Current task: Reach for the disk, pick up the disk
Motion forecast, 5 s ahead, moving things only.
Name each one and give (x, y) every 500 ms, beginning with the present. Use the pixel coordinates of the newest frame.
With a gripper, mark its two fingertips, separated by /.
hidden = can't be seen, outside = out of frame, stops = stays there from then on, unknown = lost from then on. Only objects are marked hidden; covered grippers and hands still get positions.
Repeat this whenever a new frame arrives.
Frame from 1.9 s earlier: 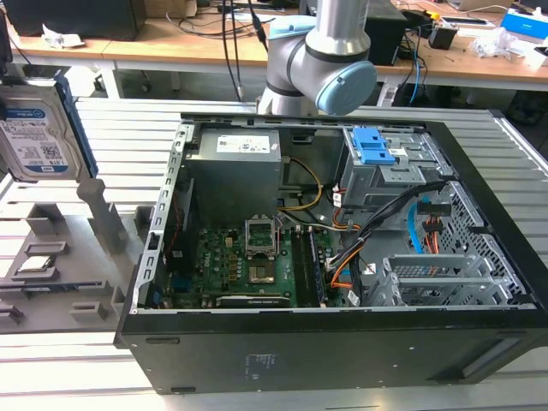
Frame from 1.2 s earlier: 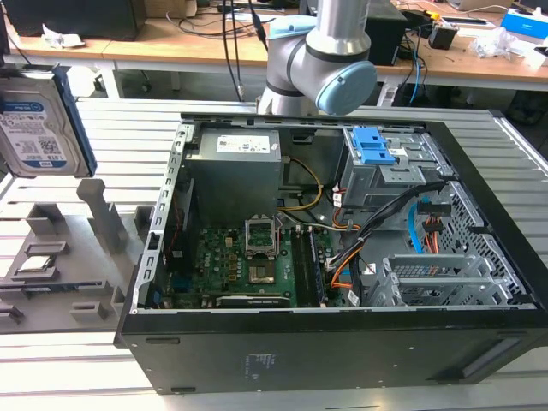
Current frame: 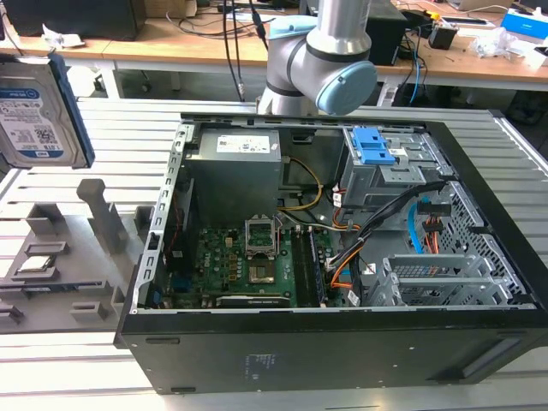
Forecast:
hard disk in blue caddy: (33, 112) (31, 108) (28, 102) (24, 94) (20, 85) (17, 76) (14, 67) (10, 58) (6, 49) (3, 40) (4, 33)

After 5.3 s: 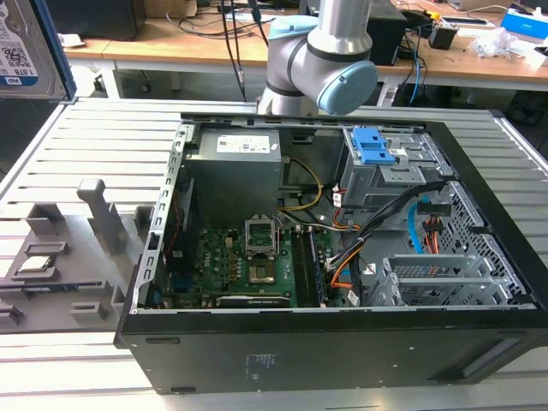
hard disk in blue caddy: (4, 30) (9, 30) (26, 30) (51, 30) (77, 32) (105, 32) (136, 33) (158, 33) (182, 34) (208, 34) (231, 35)
black robot gripper: outside outside outside outside (29, 7)/(40, 3) (62, 9)/(71, 3) (97, 10)/(104, 4) (123, 12)/(130, 6) (151, 13)/(156, 6) (179, 14)/(183, 7) (204, 15)/(206, 8)

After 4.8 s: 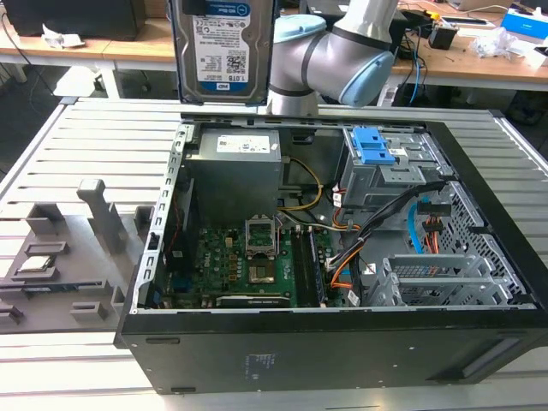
hard disk in blue caddy: (223, 34) (242, 35) (263, 35) (287, 36) (307, 36) (329, 37) (354, 38) (378, 39) (401, 40) (426, 41) (451, 42)
black robot gripper: (195, 15)/(198, 8) (216, 15)/(218, 9) (240, 16)/(241, 9) (266, 17)/(266, 10) (288, 18)/(286, 12) (311, 19)/(308, 12) (338, 21)/(335, 14) (364, 22)/(359, 15) (388, 23)/(382, 16) (416, 24)/(408, 17) (443, 26)/(434, 19)

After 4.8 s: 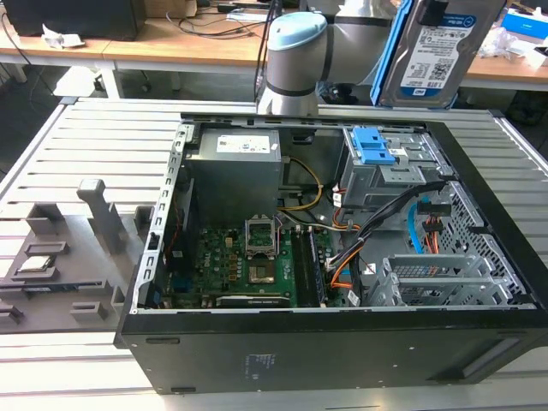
hard disk in blue caddy: (439, 41) (469, 42) (490, 43) (507, 45) (520, 46) (533, 48) (543, 54) (545, 61) (546, 71) (546, 82) (546, 93)
black robot gripper: (430, 25)/(422, 18) (462, 27)/(452, 20) (485, 28)/(475, 21) (503, 29)/(492, 22) (521, 30)/(509, 23) (538, 31)/(525, 24) outside outside outside outside outside

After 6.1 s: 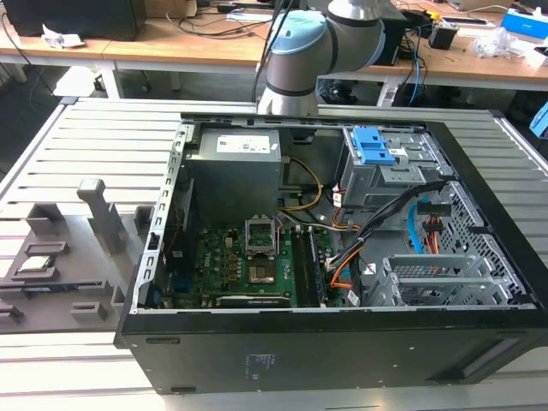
hard disk in blue caddy: (546, 118) (546, 125) (546, 132) (546, 134) (546, 134) (546, 134) (546, 141) (546, 149) (546, 165) (546, 179) (546, 187)

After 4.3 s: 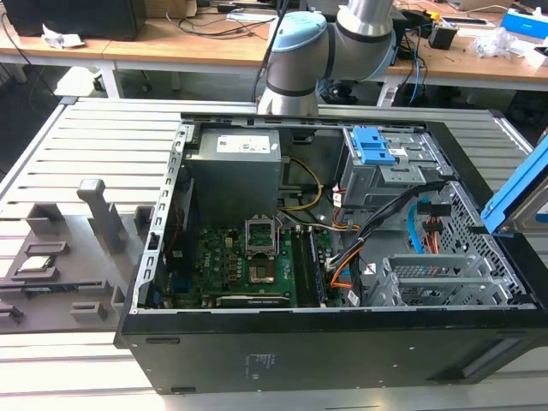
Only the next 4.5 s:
hard disk in blue caddy: (546, 176) (546, 183) (538, 182) (524, 173) (504, 180) (483, 187) (479, 193) (476, 198) (472, 204) (469, 209)
black robot gripper: outside outside outside (539, 168)/(527, 147) (518, 176)/(506, 156) (493, 184)/(483, 164) (489, 191)/(479, 172) (484, 199)/(474, 179) (480, 206)/(470, 186) (476, 212)/(467, 192)

